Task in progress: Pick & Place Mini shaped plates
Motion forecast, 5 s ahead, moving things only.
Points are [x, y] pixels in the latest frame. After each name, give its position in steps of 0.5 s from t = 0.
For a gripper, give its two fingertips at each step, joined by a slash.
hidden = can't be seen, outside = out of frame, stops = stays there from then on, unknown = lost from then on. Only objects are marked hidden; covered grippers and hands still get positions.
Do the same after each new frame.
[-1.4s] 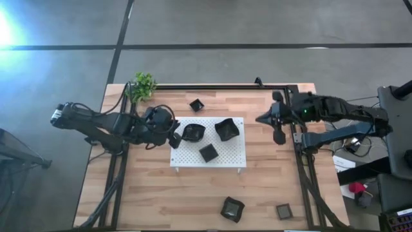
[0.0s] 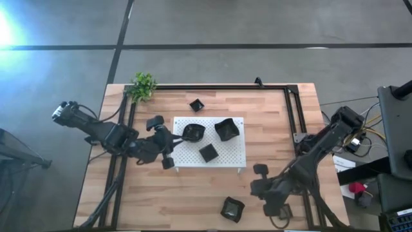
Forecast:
black wavy square bowl: [232, 209] [232, 209] [232, 209] [232, 210] [232, 210] [233, 209] [234, 212] [231, 189] [226, 148] [225, 126] [227, 124]
robot's left gripper: [182, 137]/[183, 140] [184, 143]/[184, 146] stops
robot's right gripper: [251, 194]/[251, 194] [246, 201]/[245, 199] [242, 203]/[242, 198] [239, 204]/[239, 199] [237, 205]/[237, 201] [239, 202]/[239, 200] [237, 205]/[237, 205] [239, 182]/[239, 182] [234, 142]/[234, 142] [235, 124]/[235, 124] [238, 124]/[238, 124]

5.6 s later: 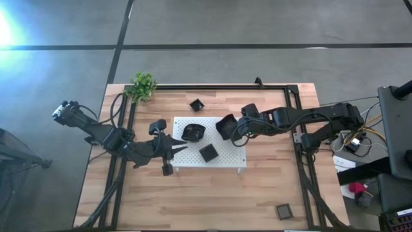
robot's left gripper: [187, 143]/[187, 146] [187, 143]/[187, 146] [187, 129]/[188, 132] [184, 103]/[185, 105] [174, 92]/[175, 93] [175, 98]/[176, 99] [174, 99]/[175, 100] [179, 101]/[180, 103] [178, 103]/[179, 104] [186, 104]/[187, 105] [188, 103]/[189, 104]
robot's right gripper: [238, 124]/[239, 124] [235, 123]/[238, 121] [247, 112]/[249, 110] [255, 114]/[257, 112] [253, 115]/[254, 113] stops

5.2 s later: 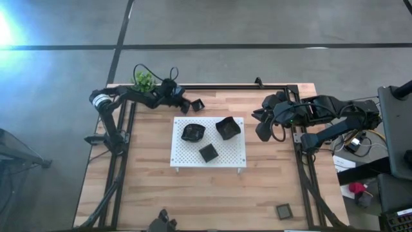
robot's left gripper: [189, 101]/[190, 102] [190, 102]/[191, 103] [191, 102]/[192, 103] [193, 102]/[194, 103] [194, 104]/[195, 104] [197, 101]/[198, 102] [198, 101]/[199, 102] [198, 103]/[199, 104] [198, 103]/[199, 104] [197, 104]/[197, 104] [192, 105]/[192, 105]

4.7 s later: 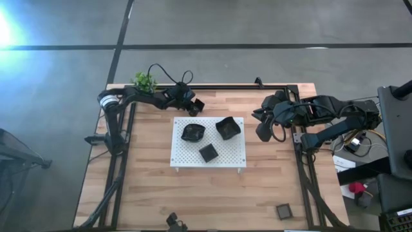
small black square dish: [198, 105] [191, 106] [193, 105] [194, 104] [194, 104] [194, 103] [195, 99] [189, 91] [190, 104] [198, 132] [205, 151]
robot's left gripper: [196, 105]/[196, 105] [190, 105]/[190, 105] [188, 103]/[188, 103] [185, 100]/[187, 101] [186, 100]/[188, 101] [187, 103]/[189, 104] [189, 101]/[189, 101] [183, 89]/[183, 89] [179, 96]/[179, 96] [191, 131]/[191, 131] [199, 150]/[199, 150]

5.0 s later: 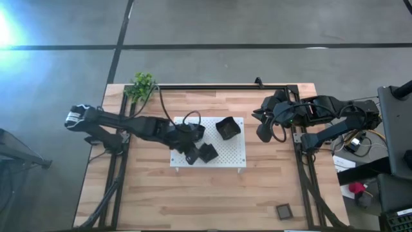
robot's right gripper: [252, 115]/[253, 113] [252, 115]/[253, 113] [252, 115]/[253, 113] [252, 115]/[253, 113] [255, 133]/[256, 131] [273, 169]/[272, 167] [283, 199]/[282, 196] [282, 206]/[281, 204] stops

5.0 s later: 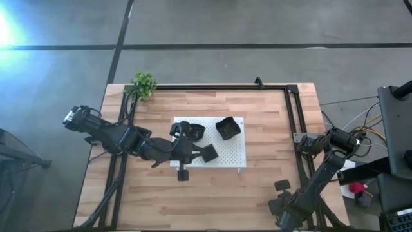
small black square dish: hidden hidden hidden hidden hidden hidden hidden [256, 178] [239, 156] [228, 145] [224, 139]
robot's left gripper: [207, 150]/[207, 152] [207, 150]/[207, 152] [207, 150]/[207, 152] [207, 150]/[207, 152] [207, 150]/[207, 152] [207, 150]/[207, 152] [207, 151]/[207, 153] [207, 152]/[207, 154] [208, 152]/[208, 154] [211, 145]/[211, 150] [218, 136]/[219, 140]
robot's right gripper: [284, 206]/[283, 204] [284, 206]/[283, 204] [284, 207]/[283, 205] [284, 207]/[283, 205] [283, 205]/[282, 202] [281, 206]/[281, 204] [279, 203]/[279, 203] [261, 175]/[261, 175] [246, 148]/[246, 148] [232, 143]/[232, 143] [230, 133]/[230, 133]

